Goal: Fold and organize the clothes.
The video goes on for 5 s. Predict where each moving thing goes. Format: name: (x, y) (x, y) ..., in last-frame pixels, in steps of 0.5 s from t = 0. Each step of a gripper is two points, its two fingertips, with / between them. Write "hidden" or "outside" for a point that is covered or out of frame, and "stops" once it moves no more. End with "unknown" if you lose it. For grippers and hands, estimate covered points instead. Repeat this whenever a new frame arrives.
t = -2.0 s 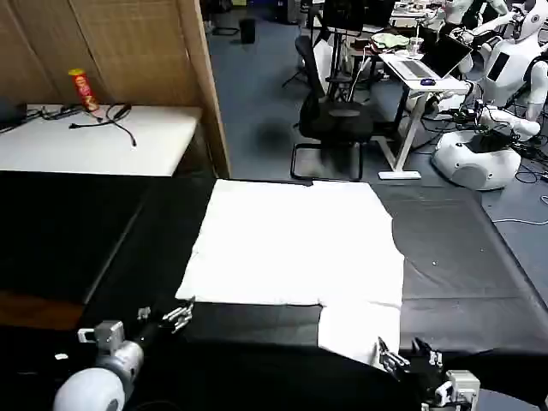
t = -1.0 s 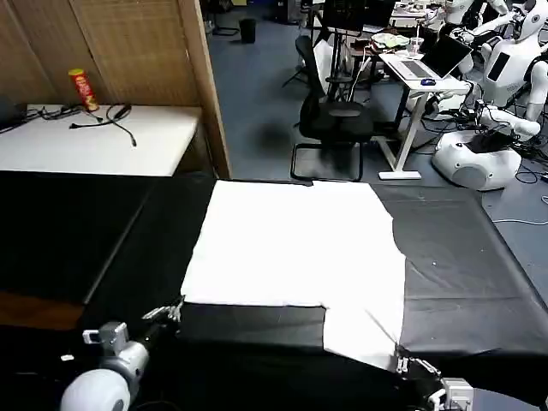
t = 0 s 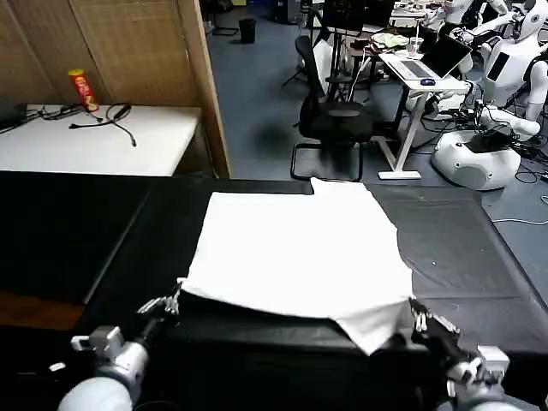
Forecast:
white t-shirt: (302, 259) (300, 242) (300, 238) (300, 238) (301, 238) (300, 253) (298, 266) (296, 271) stops
robot's left gripper: (185, 282)/(185, 282) (191, 258)/(191, 258) (177, 246)/(204, 248) (183, 269)/(199, 270) (191, 276)/(191, 276) (184, 293)/(184, 293) (158, 322)/(189, 329) (156, 269)/(187, 273) (175, 209)/(200, 210) (192, 206)/(214, 207) (204, 215)/(206, 215)
robot's right gripper: (413, 279)/(413, 279) (401, 243)/(401, 243) (377, 248)/(404, 245) (385, 279)/(403, 276) (397, 283)/(398, 283) (410, 303)/(411, 303) (394, 325)/(426, 319) (393, 255)/(425, 251) (369, 200)/(395, 197) (352, 195)/(375, 193) (353, 204)/(363, 203)

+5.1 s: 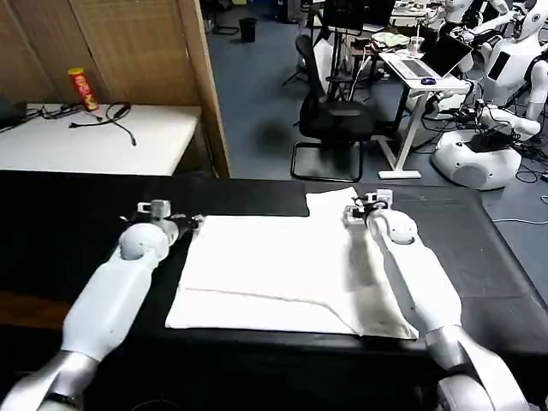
white t-shirt: (296, 271) (297, 269) (295, 269) (294, 276) (295, 289) (295, 289) (295, 289) (295, 289) (290, 283) (285, 277) (274, 277)
robot's left gripper: (204, 216)/(205, 216) (209, 214)/(209, 214) (199, 209)/(199, 209) (190, 234)/(190, 234) (187, 277)/(187, 277) (175, 283)/(201, 292) (173, 258)/(199, 258) (194, 256)/(198, 255) (196, 252)/(196, 252) (179, 233)/(204, 235) (176, 251)/(201, 252)
robot's right gripper: (355, 204)/(361, 204) (356, 200)/(358, 200) (365, 191)/(367, 191) (386, 224)/(389, 224) (388, 265)/(390, 264) (373, 274)/(401, 265) (381, 246)/(409, 243) (381, 244)/(397, 244) (386, 238)/(387, 238) (369, 240)/(394, 240) (378, 241)/(406, 239)

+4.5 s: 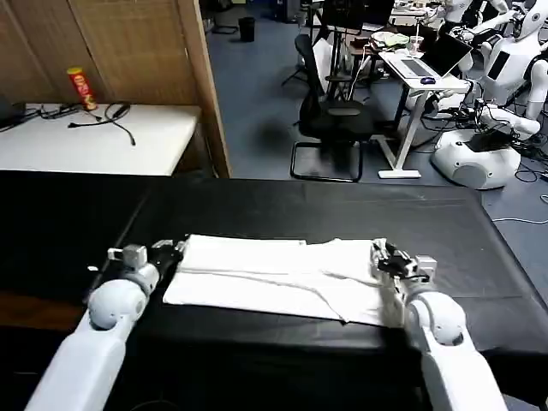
white t-shirt: (285, 277) (274, 277) (263, 276) (253, 276) (231, 274) (251, 276) (259, 277) stops
robot's left gripper: (179, 233)/(204, 235) (176, 251)/(201, 252) (198, 274)/(198, 274) (161, 261)/(161, 261) (148, 253)/(148, 253) (260, 262)/(260, 262) (284, 258)/(312, 262) (286, 247)/(313, 247) (203, 240)/(232, 240) (193, 243)/(221, 243) (197, 254)/(222, 250)
robot's right gripper: (369, 240)/(394, 240) (378, 241)/(406, 239) (377, 236)/(407, 234) (378, 237)/(408, 234) (375, 240)/(405, 238) (386, 250)/(418, 249) (381, 257)/(413, 255) (347, 256)/(375, 250) (288, 252)/(314, 241) (325, 250)/(350, 236) (337, 246)/(366, 237)

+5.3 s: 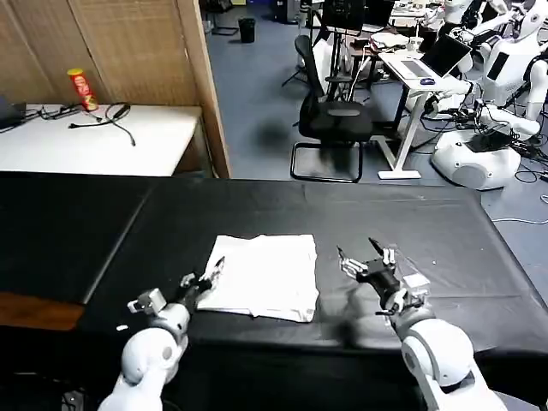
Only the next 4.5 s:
white t-shirt: (259, 277) (249, 275) (136, 250) (174, 261) (202, 269) (220, 272) (232, 270) (251, 268) (270, 266) (282, 265)
robot's left gripper: (217, 260)/(217, 260) (213, 258)/(213, 258) (126, 218)/(126, 218) (192, 235)/(197, 236) (253, 238)/(281, 248) (216, 236)/(246, 245) (196, 238)/(226, 244) (189, 247)/(219, 252) (179, 267)/(210, 271) (168, 318)/(202, 321)
robot's right gripper: (339, 242)/(368, 235) (343, 240)/(373, 233) (345, 242)/(374, 236) (343, 251)/(373, 245) (313, 268)/(340, 263) (270, 267)/(282, 264) (285, 255)/(285, 255) (330, 252)/(355, 246) (350, 260)/(381, 250) (382, 313)/(419, 310)

